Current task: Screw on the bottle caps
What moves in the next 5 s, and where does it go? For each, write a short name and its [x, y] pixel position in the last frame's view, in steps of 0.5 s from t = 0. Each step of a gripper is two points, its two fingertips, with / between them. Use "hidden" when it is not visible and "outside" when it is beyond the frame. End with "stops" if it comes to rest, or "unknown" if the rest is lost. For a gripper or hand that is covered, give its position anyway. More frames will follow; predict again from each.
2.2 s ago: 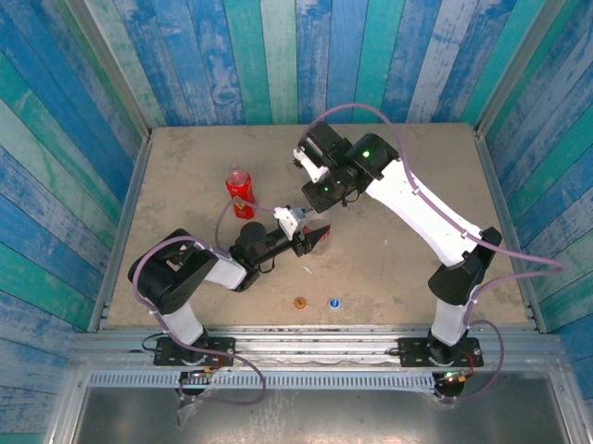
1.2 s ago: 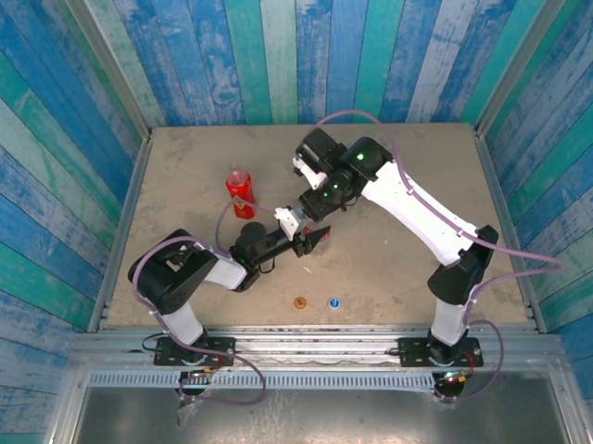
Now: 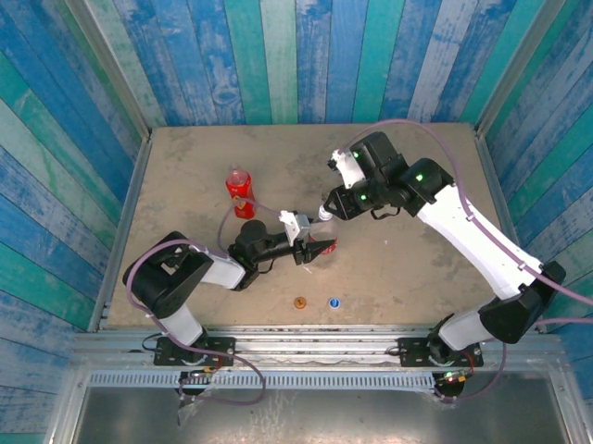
robot's right gripper: [325, 207]/[334, 203] [326, 207]/[330, 205] [328, 211]/[333, 209] [329, 212]/[341, 202] [325, 209]/[333, 204] [328, 213]/[332, 210] [330, 219]/[336, 216] [330, 214]/[338, 211] [328, 213]/[335, 210] stops

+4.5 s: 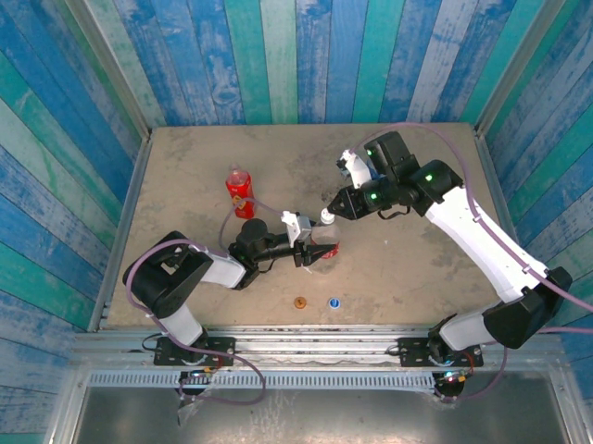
robot's right gripper: [330, 209]/[335, 207] [330, 209]/[335, 207] [327, 209]/[334, 206] [325, 207]/[334, 202] [328, 212]/[336, 208] [333, 217]/[344, 200] [332, 233]/[329, 210] [330, 233]/[326, 215] [329, 231]/[326, 217] stops

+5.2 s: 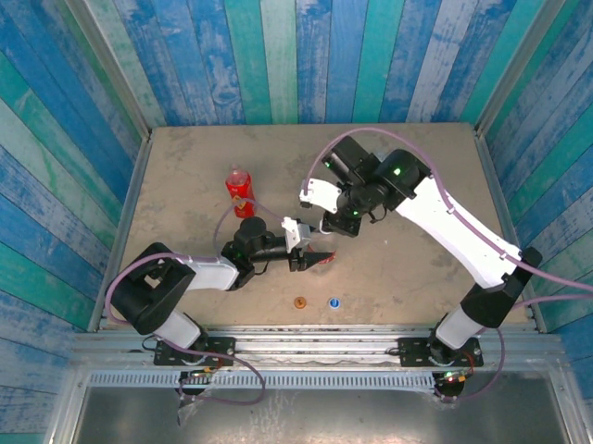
robot's right gripper: [324, 229]/[326, 220] [322, 230]/[328, 221] [322, 227]/[329, 219] [321, 223]/[330, 218] [320, 224]/[329, 220] [319, 224]/[329, 219] [319, 219]/[329, 217] [317, 223]/[336, 217] [323, 235]/[340, 218] [329, 238]/[331, 218] [325, 237]/[325, 220]

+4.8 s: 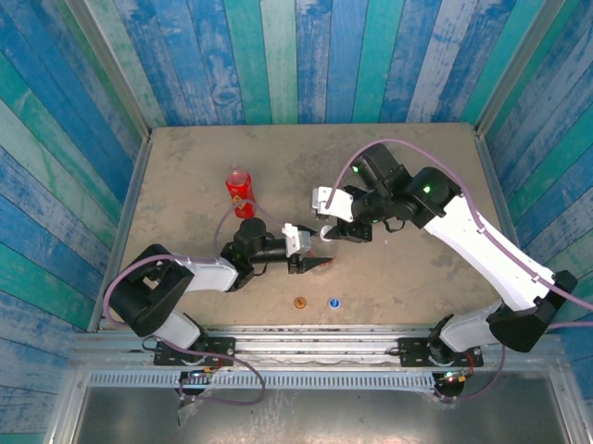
clear bottle with red label: [321, 253] [321, 253] [321, 252] [322, 243] [322, 232] [315, 232] [316, 244] [316, 244] [316, 243] [316, 240] [317, 237]
white bottle cap: [327, 233] [327, 232] [328, 230] [330, 220] hidden [333, 219] [336, 234] [336, 235] [336, 234] [337, 232] [338, 229]
robot's left gripper: [327, 239]/[330, 260] [328, 239]/[331, 260] [328, 238]/[331, 259] [328, 224]/[335, 242] [324, 213]/[333, 230] [319, 220]/[327, 238] [318, 230]/[324, 248] [318, 230]/[323, 249] [318, 230]/[324, 249] [320, 227]/[325, 246] [320, 225]/[326, 244]
robot's right gripper: [326, 236]/[326, 216] [326, 238]/[326, 224] [326, 237]/[326, 226] [328, 218]/[335, 211] [325, 213]/[343, 206] [341, 230]/[352, 203] [341, 240]/[341, 217] [343, 242]/[343, 225] [338, 241]/[338, 228] [337, 238]/[340, 228] [327, 237]/[343, 228]

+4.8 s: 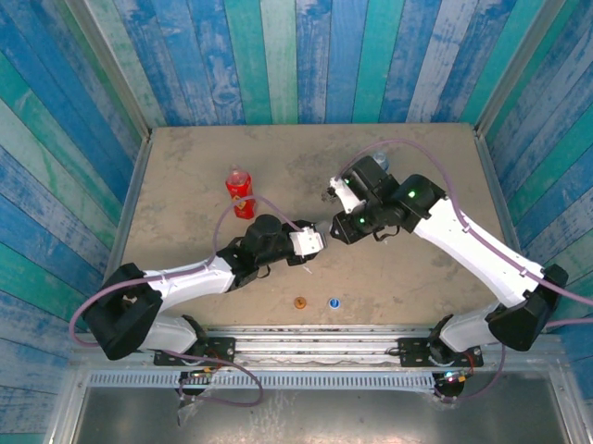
robot's right gripper: [332, 234]/[340, 230] [338, 243]/[348, 220] [339, 245]/[339, 224] [340, 237]/[340, 221] [339, 236]/[339, 225] [329, 227]/[337, 224] [338, 238]/[345, 218] [337, 236]/[336, 217] [335, 232]/[335, 221] [324, 224]/[334, 219] [338, 236]/[338, 216]

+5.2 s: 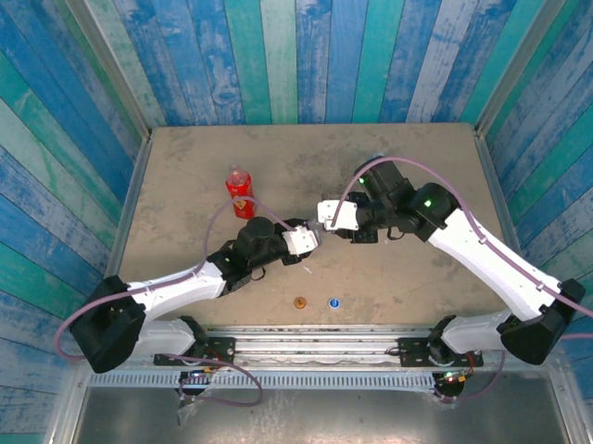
clear bottle with red label: [310, 235] [310, 230] [309, 233] [308, 236] [307, 233] [306, 230] [309, 236] [312, 229] [317, 200] [320, 213] [324, 231]
white bottle cap: [331, 225] [329, 219] [329, 222] [329, 226] [326, 223] [323, 219] [326, 223] [328, 214] [331, 181] [331, 194] [330, 211]
robot's left gripper: [312, 222]/[319, 241] [311, 222]/[319, 240] [314, 224]/[321, 242] [312, 227]/[319, 245] [308, 221]/[315, 239] [308, 219]/[316, 236] [325, 225]/[327, 246] [324, 222]/[328, 242] [320, 183]/[333, 197] [314, 189]/[324, 204] [332, 224]/[331, 243]
robot's right gripper: [334, 232]/[333, 217] [329, 224]/[334, 216] [334, 228]/[343, 213] [333, 235]/[332, 220] [329, 227]/[332, 218] [330, 217]/[342, 205] [325, 233]/[328, 207] [322, 224]/[323, 213] [324, 174]/[334, 172] [324, 186]/[343, 166] [327, 215]/[333, 194]

